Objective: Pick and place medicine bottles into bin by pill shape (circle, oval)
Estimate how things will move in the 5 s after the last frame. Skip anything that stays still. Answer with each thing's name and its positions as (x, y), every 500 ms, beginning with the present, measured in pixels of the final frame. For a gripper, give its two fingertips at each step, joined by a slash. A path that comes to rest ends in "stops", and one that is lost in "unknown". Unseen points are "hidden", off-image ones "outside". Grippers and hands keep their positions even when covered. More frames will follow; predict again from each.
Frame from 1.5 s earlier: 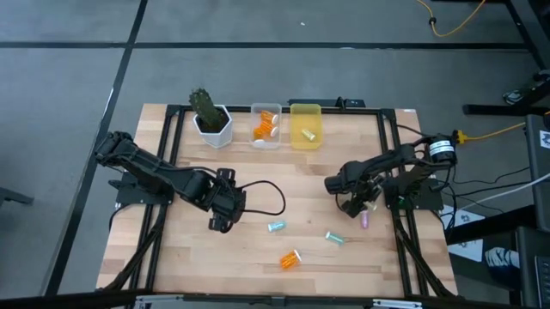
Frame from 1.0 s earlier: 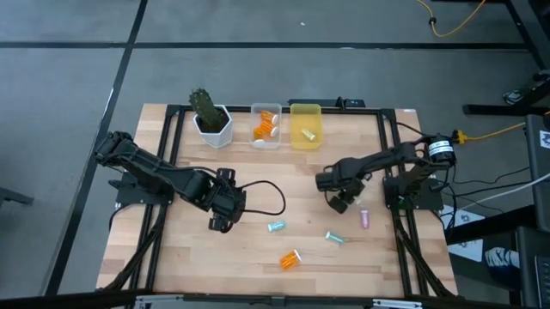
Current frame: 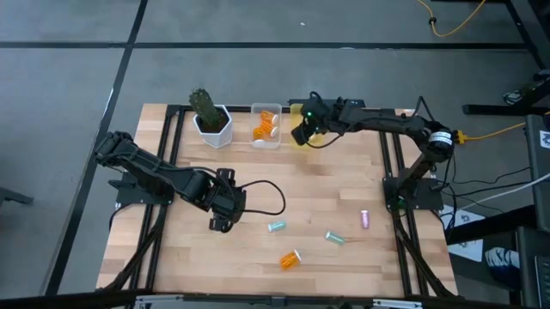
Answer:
pink thread spool: (364, 219) (364, 219) (364, 219) hidden hidden hidden hidden hidden (326, 178) (311, 140) hidden
robot's left gripper: (235, 193)/(233, 209) (235, 193)/(233, 209) (237, 193)/(236, 209) (238, 194)/(238, 209) (243, 195)/(243, 211) (248, 197)/(248, 213) stops
robot's right gripper: (301, 127)/(308, 122) (311, 145)/(318, 138) (344, 179)/(351, 171) (357, 204)/(367, 199) (364, 218)/(374, 215) (360, 220)/(370, 218) (358, 218)/(367, 216) (344, 204)/(349, 203) (330, 177)/(336, 175) (305, 138)/(309, 136) (302, 125)/(308, 122)

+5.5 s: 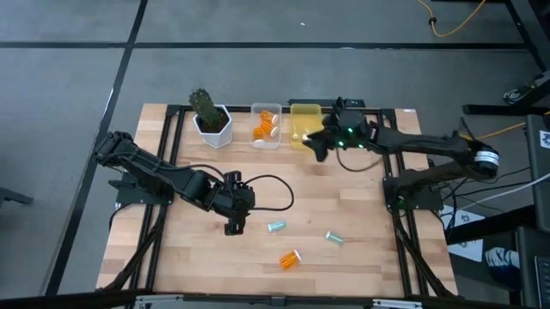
green thread spool: (334, 238) (334, 238) (334, 238) (334, 238) (334, 236) (327, 222) (309, 181) (302, 137) stops
robot's right gripper: (302, 142)/(307, 137) (327, 192)/(331, 184) (334, 242)/(337, 233) (332, 249)/(336, 239) (332, 243)/(337, 234) (325, 227)/(328, 222) (304, 186)/(308, 182) (296, 136)/(300, 132) (298, 124)/(304, 120) (297, 129)/(303, 124) (317, 179)/(319, 170)

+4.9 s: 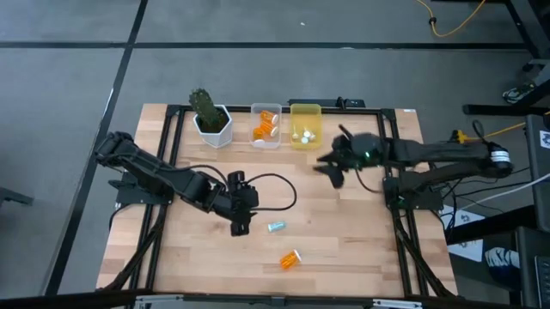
light blue thread spool: (277, 226) (277, 226) (277, 226) (277, 226) (278, 227) hidden hidden hidden hidden (310, 121) (310, 121)
robot's left gripper: (255, 196)/(257, 212) (259, 212)/(260, 228) (252, 216)/(251, 233) (249, 217)/(248, 234) (249, 217)/(247, 234) (249, 217)/(247, 234) (248, 217)/(247, 233) (248, 216)/(247, 233) (249, 215)/(248, 232) (255, 215)/(257, 232) (282, 243)/(284, 259)
robot's right gripper: (313, 168)/(317, 160) (325, 207)/(326, 197) (291, 237)/(290, 225) (278, 234)/(277, 223) (278, 232)/(278, 222) (277, 202)/(279, 196) (303, 137)/(307, 132) (311, 121)/(317, 114) (315, 142)/(322, 132) (340, 170)/(346, 160) (343, 202)/(345, 192)

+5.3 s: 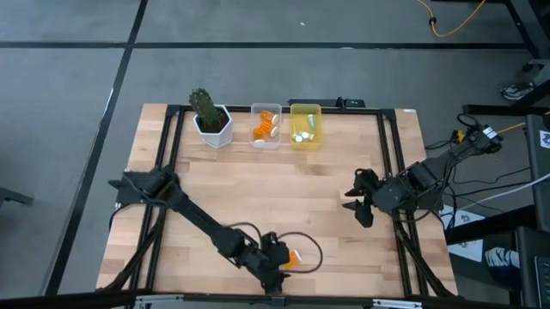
orange pill bottle: (290, 259) (290, 259) (290, 257) (289, 254) hidden hidden (261, 118) stops
robot's left gripper: (289, 258)/(290, 274) (289, 251)/(292, 266) (286, 251)/(289, 266) (289, 240)/(290, 249) (279, 149)/(282, 157) (263, 111)/(269, 121) (249, 118)/(255, 130) (203, 139)/(206, 153) (207, 156)/(207, 169) (219, 172)/(214, 186) (222, 176)/(218, 190)
robot's right gripper: (343, 206)/(346, 196) (341, 205)/(344, 195) (341, 204)/(344, 194) (341, 202)/(344, 192) (341, 200)/(344, 189) (340, 199)/(343, 189) (340, 200)/(343, 189) (337, 192)/(338, 181) (359, 185)/(356, 174) (362, 185)/(358, 174) (352, 188)/(351, 176)

